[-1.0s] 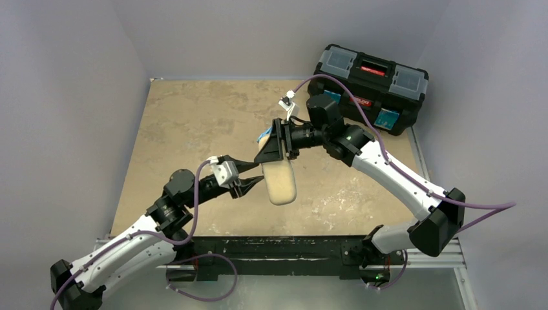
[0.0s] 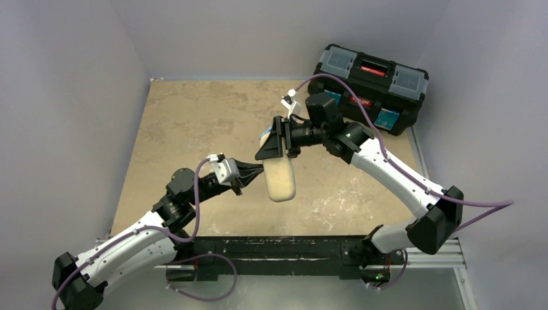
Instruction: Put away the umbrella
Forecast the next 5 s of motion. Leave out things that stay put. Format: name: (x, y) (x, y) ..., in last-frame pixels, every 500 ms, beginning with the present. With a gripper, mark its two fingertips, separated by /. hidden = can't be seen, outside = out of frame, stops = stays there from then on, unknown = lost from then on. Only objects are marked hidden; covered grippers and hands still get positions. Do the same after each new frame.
beige umbrella case: (277, 164) (277, 164) (276, 167) (274, 170) (275, 177) (274, 173) (265, 166) (253, 160) (255, 154) (259, 153) (265, 154)
robot's left gripper: (266, 166)/(266, 167) (261, 161)/(262, 162) (259, 153)/(260, 153) (256, 147)/(257, 147) (210, 123)/(236, 141) (136, 119)/(164, 146) (75, 115)/(84, 149) (56, 109)/(59, 147) (69, 106)/(73, 133) (77, 108)/(85, 132) (75, 108)/(90, 142)
robot's right gripper: (257, 157)/(264, 157) (257, 157)/(264, 158) (256, 161)/(263, 161) (254, 166)/(261, 165) (255, 177)/(262, 176) (258, 163)/(267, 164) (251, 162)/(259, 164) (240, 153)/(248, 154) (240, 142)/(248, 142) (246, 145)/(255, 146) (255, 144)/(276, 144)

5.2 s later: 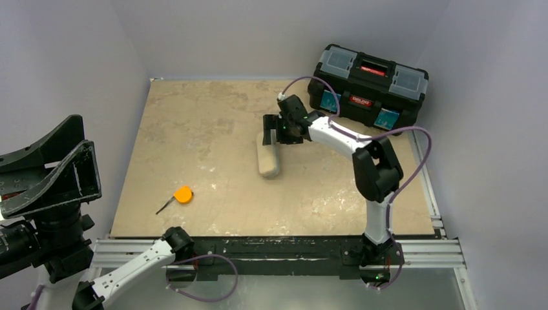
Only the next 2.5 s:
beige umbrella case: (268, 154) (278, 154) stops
robot's left gripper: (77, 114)/(87, 136) (84, 107)/(105, 146) (134, 111)/(162, 114) (190, 154)/(220, 160) (193, 162)/(221, 170) (195, 163)/(222, 171)
robot's right gripper: (265, 143)/(287, 142) (279, 135)/(303, 134) (294, 135)/(318, 134) (314, 153)/(336, 153) (326, 164)/(345, 166) (334, 168)/(352, 173)

